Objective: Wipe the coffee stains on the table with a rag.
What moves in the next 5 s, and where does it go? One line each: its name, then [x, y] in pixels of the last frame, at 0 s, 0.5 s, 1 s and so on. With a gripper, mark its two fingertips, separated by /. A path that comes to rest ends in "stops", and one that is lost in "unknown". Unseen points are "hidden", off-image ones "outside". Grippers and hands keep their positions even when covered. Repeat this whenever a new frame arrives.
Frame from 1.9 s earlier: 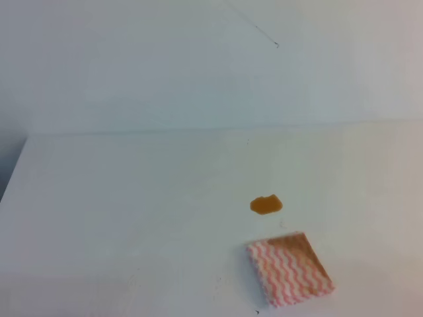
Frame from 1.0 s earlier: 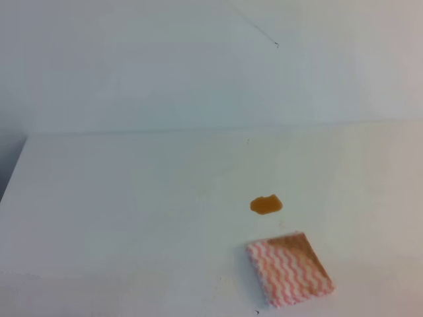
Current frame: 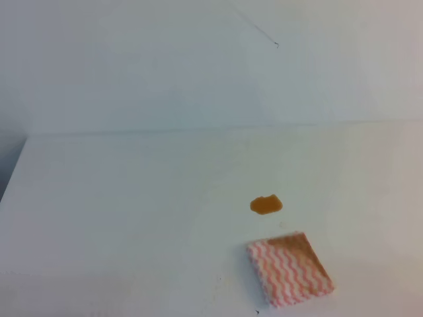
pink zigzag rag: [290, 269] [290, 269] [290, 269] [290, 269] [290, 269] [290, 269] [289, 268] [288, 267] [324, 191] [262, 214] [236, 226]
robot's right gripper: outside outside outside outside outside [321, 230]/[328, 223] [268, 269]/[291, 233] [277, 245]/[283, 235] [320, 174]/[322, 172] [277, 190]/[280, 188] [224, 207]/[226, 204]

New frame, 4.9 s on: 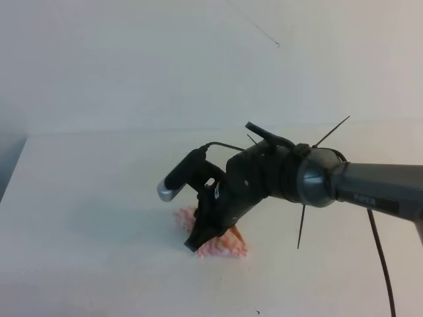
pink zigzag rag: [212, 233] [330, 197] [217, 227] [165, 238] [284, 242] [282, 236] stops
robot's right gripper: [218, 208]/[220, 206] [306, 185]/[309, 183] [213, 222]/[215, 220] [163, 221]/[165, 218] [258, 205]/[263, 202] [261, 192]/[293, 179] [404, 84]/outside outside outside outside outside

